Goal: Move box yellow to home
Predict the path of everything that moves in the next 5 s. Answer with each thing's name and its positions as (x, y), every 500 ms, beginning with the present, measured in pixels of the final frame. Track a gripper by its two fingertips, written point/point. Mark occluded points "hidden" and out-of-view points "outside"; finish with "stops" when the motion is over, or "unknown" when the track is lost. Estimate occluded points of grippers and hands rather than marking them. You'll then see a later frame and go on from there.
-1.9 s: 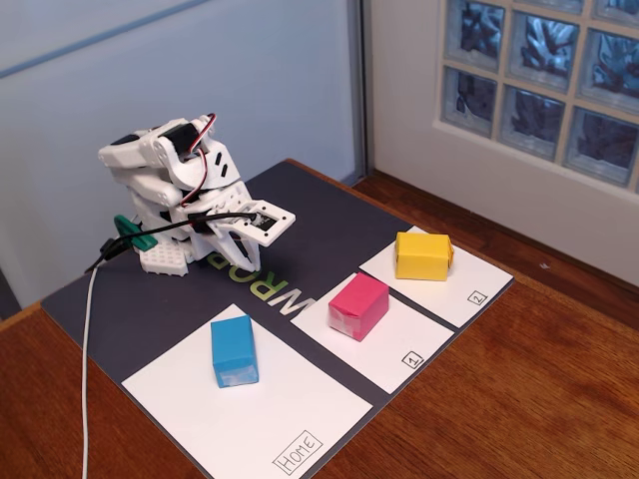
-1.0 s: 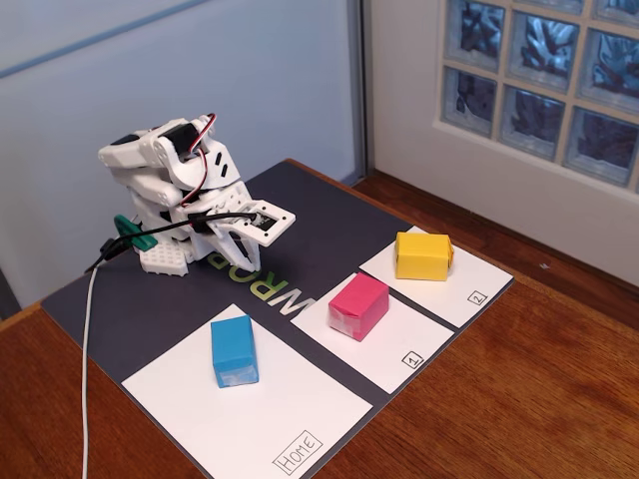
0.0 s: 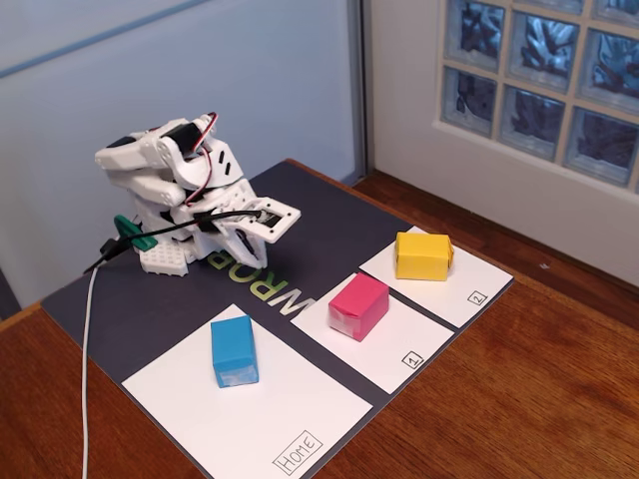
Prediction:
gripper: (250, 272)/(250, 272) (278, 238)/(278, 238) (330, 206)/(330, 206) (381, 207)/(381, 207) (401, 206)/(401, 206) (407, 223)/(407, 223) (413, 221)/(418, 252) (418, 226)/(421, 257) (415, 248)/(414, 280) (416, 254)/(414, 272) (418, 253)/(418, 271)

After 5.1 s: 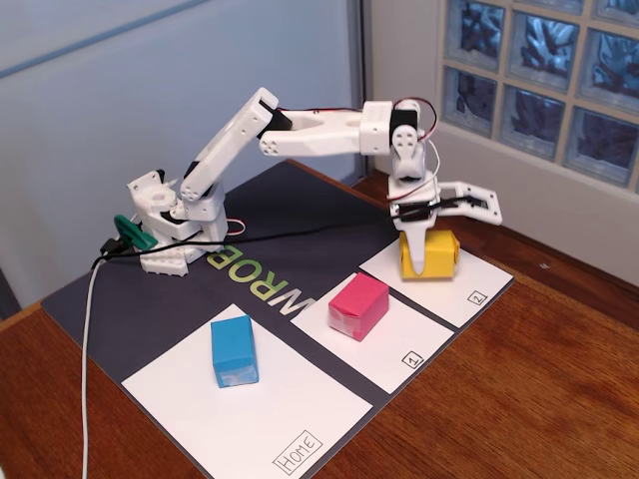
yellow box: (429, 254) (434, 219) (375, 255) (316, 292) (304, 354) (304, 384) (304, 391) stops
gripper: (420, 249)/(420, 267) (424, 217)/(430, 233) (394, 222)/(391, 240) (325, 283)/(304, 304) (309, 343)/(285, 365) (310, 370)/(288, 392) (311, 379)/(288, 400) (310, 382)/(287, 403) (310, 381)/(275, 412) (315, 369)/(279, 400) (314, 331)/(278, 360)

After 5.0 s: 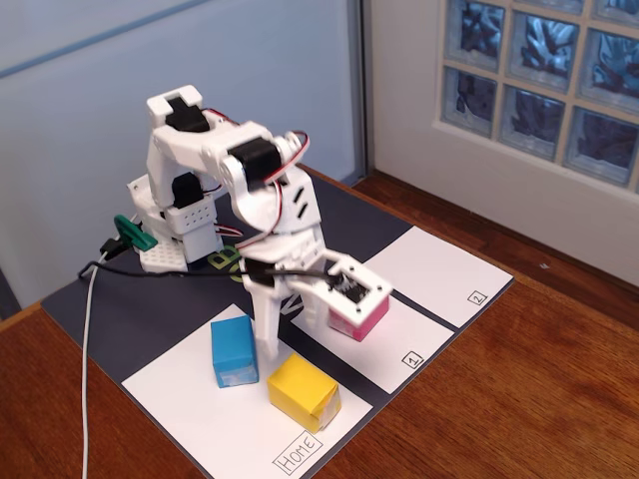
gripper: (314, 331)/(278, 360) (307, 292)/(275, 316) (285, 257)/(283, 259) (266, 231)/(266, 231) (245, 239)/(245, 239) (236, 258)/(236, 258) (240, 280)/(240, 280) stops

